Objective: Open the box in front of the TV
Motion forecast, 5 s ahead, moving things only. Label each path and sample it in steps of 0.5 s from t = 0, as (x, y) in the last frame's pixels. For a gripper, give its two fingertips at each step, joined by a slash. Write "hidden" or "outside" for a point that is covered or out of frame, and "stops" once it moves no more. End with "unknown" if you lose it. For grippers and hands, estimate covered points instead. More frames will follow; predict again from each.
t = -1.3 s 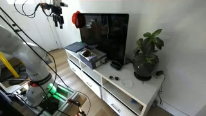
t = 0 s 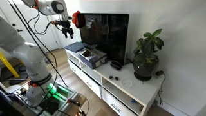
gripper: (72, 39)/(67, 38) (77, 47)/(72, 47) (83, 51)/(79, 50) (84, 52)/(80, 50) (85, 55)/(81, 54) (87, 53)/(85, 52) (91, 46)/(90, 46) (92, 48)/(92, 48) (93, 49)/(93, 49) stops

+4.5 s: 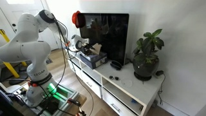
gripper: (94, 49)/(94, 49) (94, 49)/(94, 49) (93, 50)/(93, 50) (93, 51)/(93, 51) (93, 51)/(93, 51) (91, 51)/(91, 51) (89, 52)/(89, 52) (89, 54)/(87, 53) (89, 54)/(86, 53) (89, 53)/(86, 51) (84, 46)/(81, 44)

